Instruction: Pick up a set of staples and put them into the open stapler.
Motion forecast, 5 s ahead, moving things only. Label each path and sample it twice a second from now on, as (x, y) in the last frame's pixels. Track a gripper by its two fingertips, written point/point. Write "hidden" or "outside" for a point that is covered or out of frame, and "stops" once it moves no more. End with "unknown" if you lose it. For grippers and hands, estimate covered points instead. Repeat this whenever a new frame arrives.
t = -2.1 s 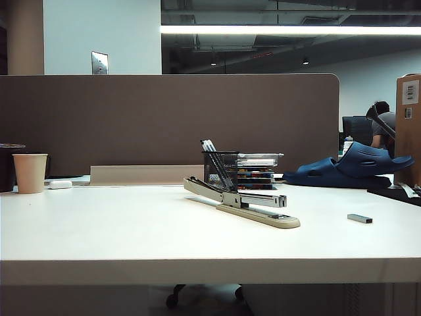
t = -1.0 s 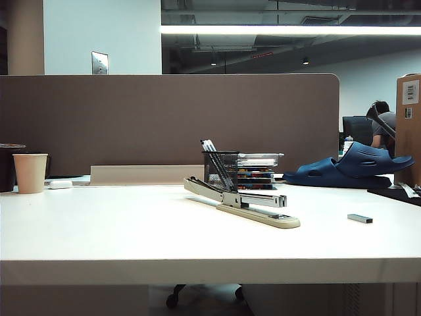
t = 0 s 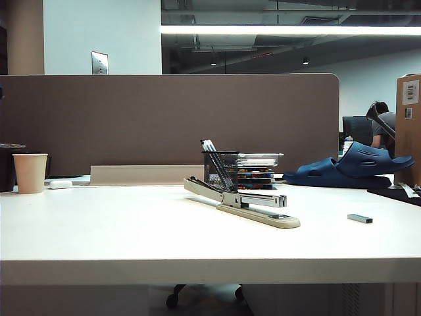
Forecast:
silver strip of staples: (360, 219) (360, 219) (360, 219) (360, 219) (360, 219) (360, 219) (360, 219) (360, 219) (354, 214) (327, 198) (284, 182)
robot's left gripper: (0, 95)/(0, 95) outside outside outside stops
robot's right gripper: outside outside (362, 153)/(395, 157) (346, 197)/(375, 198) (340, 212)/(370, 212) (342, 213)/(367, 213) (341, 219)/(366, 219) (352, 221)/(363, 221) (354, 221)/(360, 221) (312, 187)/(317, 189) (269, 176)/(274, 177)

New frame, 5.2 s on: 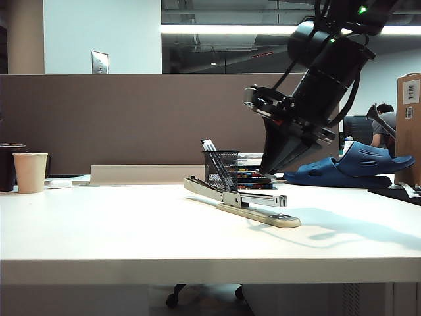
silver strip of staples: (266, 175) (264, 184) (264, 188) (264, 190) (264, 194) (265, 196) hidden hidden hidden hidden hidden
robot's right gripper: (261, 175)/(266, 177) (259, 188)/(264, 190) (259, 189)/(264, 190) (257, 189)/(266, 192) (259, 201)/(267, 203) (256, 194)/(266, 197) (257, 192)/(268, 195) (276, 149)/(277, 150) (332, 58)/(334, 58) (386, 41)/(388, 41) outside

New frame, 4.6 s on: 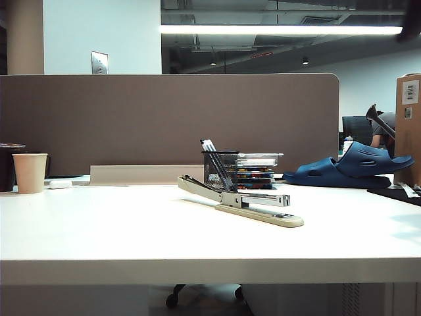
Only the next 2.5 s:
robot's right gripper: (396, 42)/(398, 42) outside outside outside outside outside

